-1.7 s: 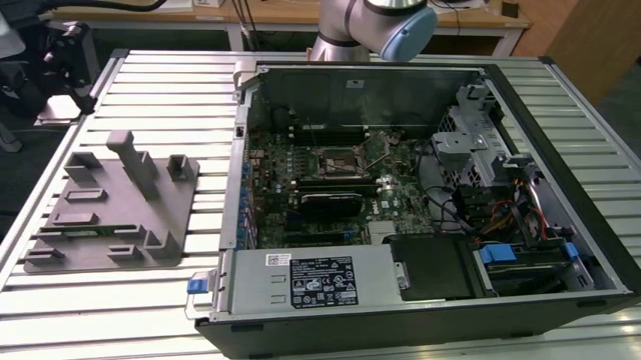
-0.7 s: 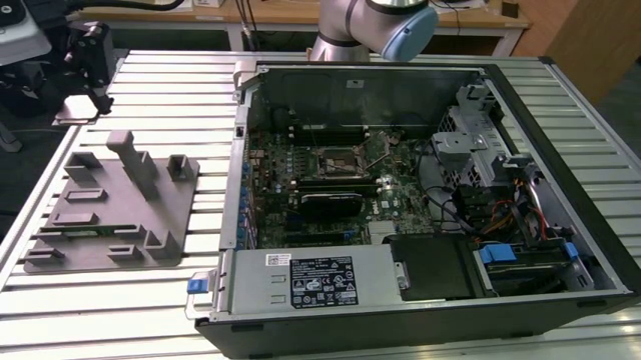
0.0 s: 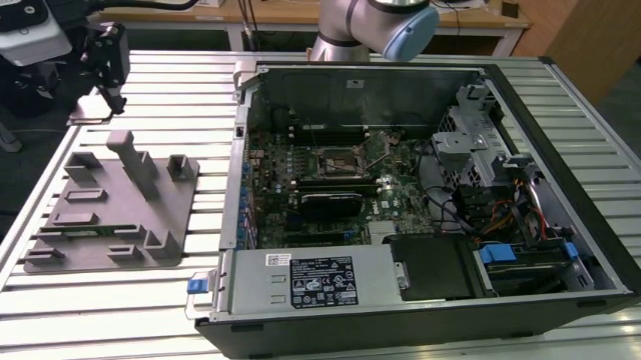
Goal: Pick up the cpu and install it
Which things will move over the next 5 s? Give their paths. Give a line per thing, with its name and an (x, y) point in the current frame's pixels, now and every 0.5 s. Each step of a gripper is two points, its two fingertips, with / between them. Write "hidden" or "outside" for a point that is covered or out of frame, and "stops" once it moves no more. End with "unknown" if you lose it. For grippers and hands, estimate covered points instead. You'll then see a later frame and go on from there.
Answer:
silver CPU chip: (91, 109) (102, 109) (114, 109) (125, 109) (136, 108) (147, 108) (157, 108) (169, 108) (180, 108) (190, 108) (203, 108)
gripper: (117, 110)/(77, 112) (127, 110)/(88, 111) (138, 110)/(99, 111) (150, 110)/(111, 111) (160, 110)/(122, 111) (171, 110)/(133, 111) (182, 110)/(144, 111) (192, 110)/(154, 111) (202, 109)/(164, 111) (212, 109)/(175, 111) (225, 109)/(188, 110)

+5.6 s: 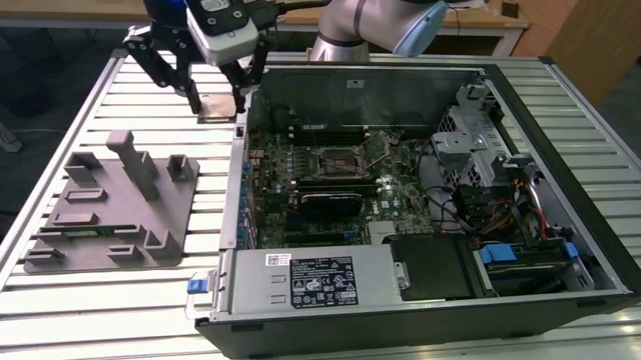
silver CPU chip: (217, 108) (228, 108) (240, 108) (251, 108) (261, 108) (272, 107) (282, 107) (292, 107) (301, 107) (304, 107) (308, 108)
gripper: (239, 109)/(202, 110) (249, 109)/(212, 110) (259, 109)/(223, 110) (271, 109)/(235, 110) (281, 109)/(244, 110) (291, 109)/(255, 110) (301, 109)/(265, 110) (310, 108)/(275, 110) (319, 108)/(284, 110) stops

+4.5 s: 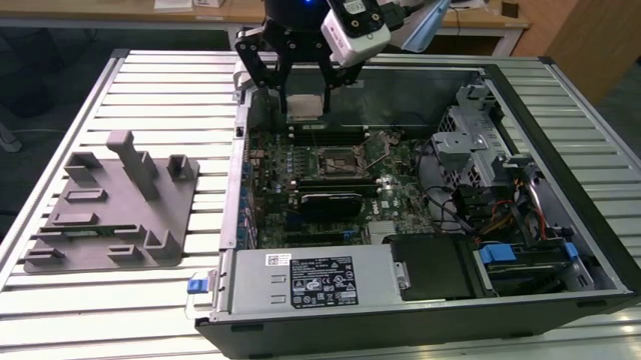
silver CPU chip: (304, 107) (308, 108) (312, 110) (317, 113) (319, 116) (320, 117) (320, 118) (323, 118) (326, 118) (330, 118) (334, 117)
gripper: (321, 108)/(286, 110) (324, 109)/(289, 110) (329, 111)/(295, 113) (332, 115)/(298, 116) (334, 117)/(300, 118) (335, 118)/(301, 119) (335, 118)/(302, 119) (336, 119)/(304, 120) (340, 119)/(308, 120) (344, 119)/(313, 120) (348, 119)/(317, 119)

